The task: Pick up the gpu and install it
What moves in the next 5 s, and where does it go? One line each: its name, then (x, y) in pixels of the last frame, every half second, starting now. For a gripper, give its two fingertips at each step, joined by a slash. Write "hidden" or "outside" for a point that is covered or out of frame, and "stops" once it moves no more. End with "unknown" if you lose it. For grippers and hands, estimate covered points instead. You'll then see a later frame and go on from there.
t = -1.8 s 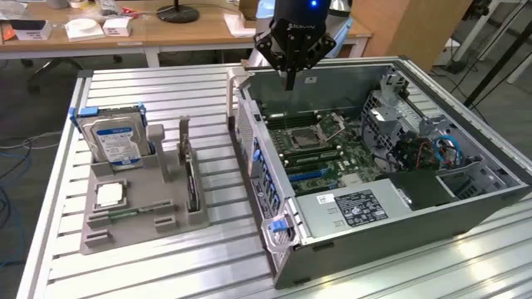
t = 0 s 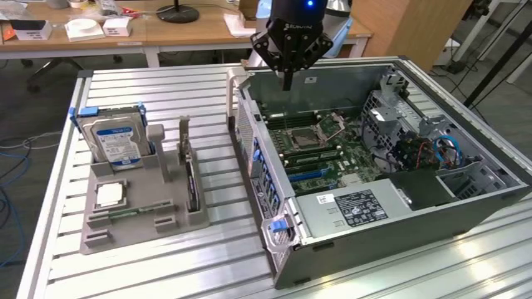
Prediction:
gripper: (285, 88)/(284, 88) (281, 88)/(281, 88) (278, 89)/(278, 89) (275, 89)/(275, 89) (273, 89)/(273, 89) (271, 89)/(270, 89) (268, 90)/(268, 90) (265, 90)/(265, 90) (260, 91)/(260, 91) (251, 91)/(250, 91) (238, 93)/(238, 93)

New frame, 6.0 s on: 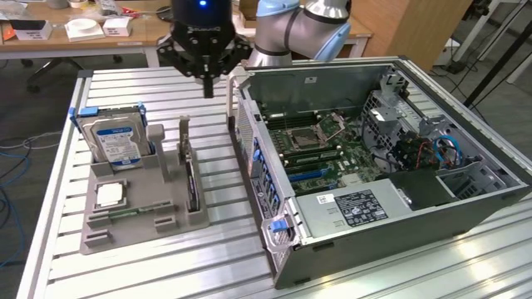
gripper: (210, 95)/(210, 95) (196, 97)/(196, 97) (181, 98)/(181, 98) (173, 99)/(173, 99) (173, 99)/(173, 99) (173, 99)/(173, 99) (173, 99)/(173, 99) (179, 99)/(167, 99) (184, 98)/(161, 99) stops

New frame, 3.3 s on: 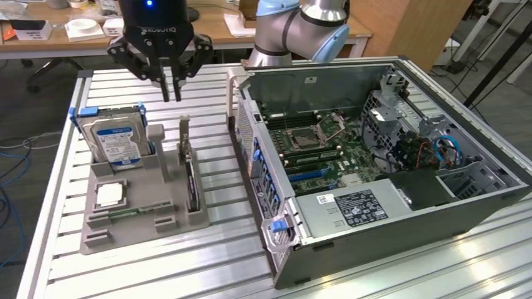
gripper: (175, 99)/(171, 99) (182, 98)/(163, 99) (187, 97)/(158, 99) (187, 97)/(158, 99) (187, 97)/(158, 99) (187, 98)/(158, 100) (188, 100)/(158, 102) (188, 102)/(158, 104) (188, 104)/(158, 106) stops

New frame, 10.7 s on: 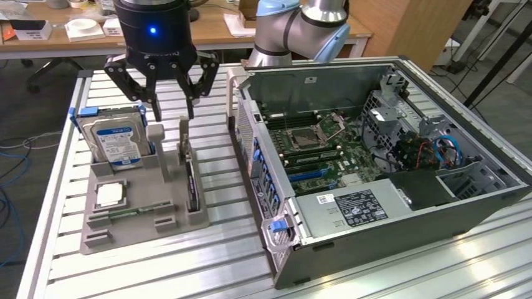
gripper: (190, 116)/(161, 118) (190, 117)/(161, 119) (190, 118)/(161, 121) (193, 120)/(164, 122) (195, 123)/(167, 125) (196, 125)/(168, 127) (197, 127)/(168, 129) stops

